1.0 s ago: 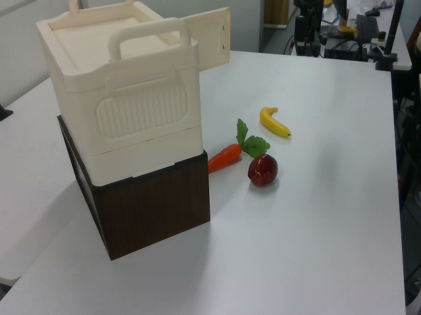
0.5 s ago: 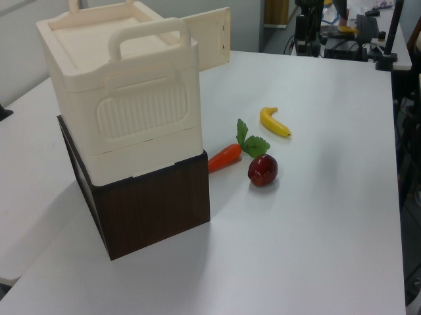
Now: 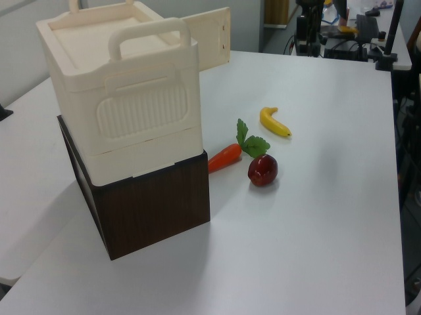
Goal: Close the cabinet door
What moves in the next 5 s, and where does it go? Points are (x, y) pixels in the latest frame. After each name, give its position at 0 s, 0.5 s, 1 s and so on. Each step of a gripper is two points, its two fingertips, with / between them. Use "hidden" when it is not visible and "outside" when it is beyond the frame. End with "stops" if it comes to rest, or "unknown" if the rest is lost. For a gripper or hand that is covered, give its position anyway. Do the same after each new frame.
cream plastic cabinet door: (199, 43) (199, 43) (199, 43) (199, 43) (199, 43) (202, 46) (206, 52) (199, 65) hidden hidden hidden
gripper: (313, 43)/(305, 53) (308, 53)/(308, 53) (288, 34)/(288, 34) outside outside (210, 11)/(210, 11) (213, 25)/(213, 25) (213, 33)/(213, 33) (210, 43)/(210, 43) (219, 48)/(219, 48) (271, 60)/(271, 60)

